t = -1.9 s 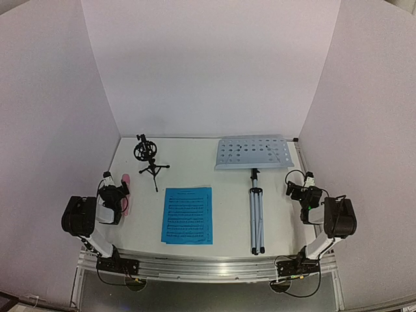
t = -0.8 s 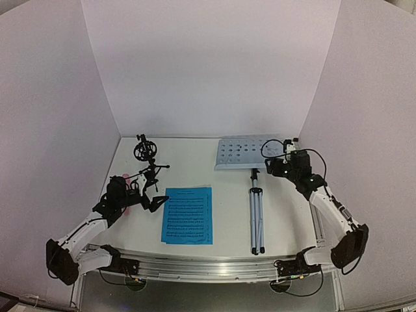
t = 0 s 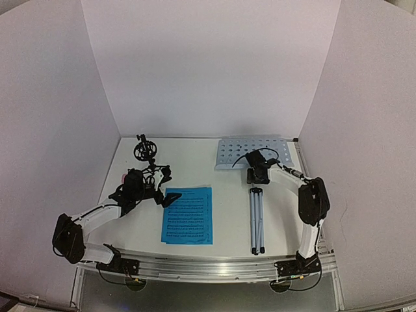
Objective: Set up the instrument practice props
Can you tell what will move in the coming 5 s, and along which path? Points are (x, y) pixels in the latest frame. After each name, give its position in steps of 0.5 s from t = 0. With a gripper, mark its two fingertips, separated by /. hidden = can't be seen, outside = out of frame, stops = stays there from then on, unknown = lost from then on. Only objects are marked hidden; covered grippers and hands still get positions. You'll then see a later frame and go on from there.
light blue music stand: (255, 174) (255, 174) (255, 174) (255, 173) (259, 175) (260, 163) (256, 137) (249, 111) (252, 98) (250, 99) (256, 104)
left gripper: (182, 194)/(172, 178) (181, 193)/(171, 177) (180, 192)/(169, 177) (180, 192)/(169, 176) (180, 192)/(169, 176) (185, 187)/(174, 172) (203, 180)/(193, 165) (234, 172)/(226, 158) (242, 163)/(236, 152) (243, 155)/(240, 151) (245, 157)/(242, 153)
right gripper: (248, 181)/(263, 181) (249, 183)/(261, 183) (249, 183)/(259, 183) (250, 182)/(258, 184) (253, 184)/(260, 186) (253, 176)/(261, 178) (249, 159)/(257, 160) (243, 141)/(251, 141) (241, 134)/(250, 134) (240, 135)/(248, 136) (244, 138)/(252, 139)

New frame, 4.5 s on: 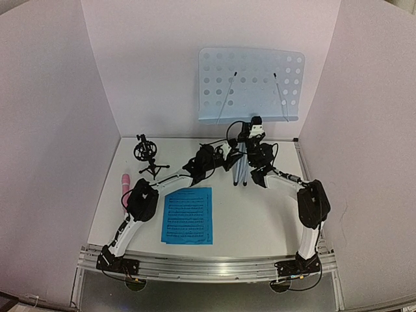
light blue music stand: (250, 99) (257, 104) (259, 108) (256, 112) (255, 115) stops
left gripper: (243, 155)/(240, 151) (245, 157)/(242, 153) (245, 160)/(242, 157) (242, 165)/(240, 162) (241, 169)/(238, 165) stops
right gripper: (240, 135)/(248, 136) (244, 139)/(252, 139) (245, 143)/(253, 143) (244, 148)/(252, 148) (243, 150)/(254, 150) (248, 158)/(256, 149) (252, 156)/(259, 149) (247, 168)/(257, 163) (245, 177)/(256, 172) (245, 172)/(254, 167) (246, 170)/(253, 166)

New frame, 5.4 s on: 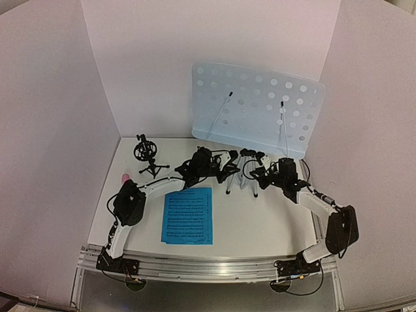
light blue music stand: (255, 120) (258, 122) (263, 122) (265, 126) (270, 130) (271, 130) (270, 131) (273, 133) (273, 134) (278, 130) (284, 131)
left gripper: (240, 169)/(238, 165) (241, 175)/(239, 171) (243, 181)/(240, 177) (244, 186)/(242, 182) (246, 189)/(244, 185) (246, 189)/(244, 185) (246, 191)/(243, 187) (247, 193)/(244, 189) (247, 194)/(244, 190) (244, 195)/(241, 189) (251, 184)/(247, 170)
right gripper: (250, 172)/(254, 170) (253, 178)/(258, 175) (257, 184)/(262, 180) (261, 189)/(265, 185) (264, 193)/(268, 189) (264, 193)/(269, 189) (265, 194)/(270, 190) (267, 196)/(271, 193) (268, 198)/(272, 194) (271, 196)/(275, 192) (274, 196)/(279, 192)

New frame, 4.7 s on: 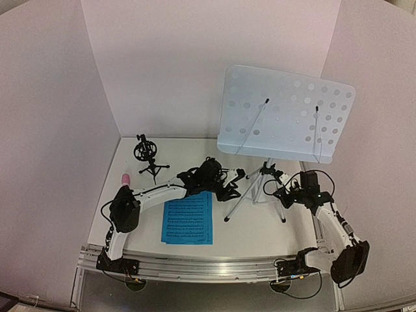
left gripper: (241, 195)/(238, 187) (258, 177)/(254, 163) (269, 173)/(267, 164) (275, 170)/(275, 164) (275, 169)/(275, 164) (275, 169)/(275, 164) (275, 169)/(275, 164) stops
right gripper: (273, 194)/(278, 190) (275, 197)/(279, 193) (273, 195)/(278, 191) (271, 192)/(276, 189) (271, 192)/(276, 189) (272, 194)/(278, 189) (271, 191)/(281, 184) (275, 182)/(279, 178) (276, 180)/(278, 177) (276, 169)/(278, 165) (272, 162)/(274, 156)

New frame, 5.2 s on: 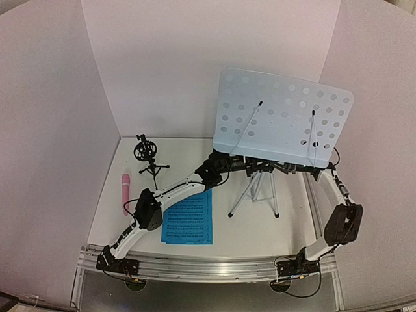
right gripper: (269, 163)/(272, 155) (269, 164)/(272, 157) (269, 164)/(272, 159) (269, 164)/(272, 161) (276, 168)/(278, 164) (282, 166)/(284, 160) (275, 172)/(281, 161) (272, 173)/(278, 161) (272, 170)/(278, 161) (270, 168)/(273, 162) (270, 167)/(272, 163)

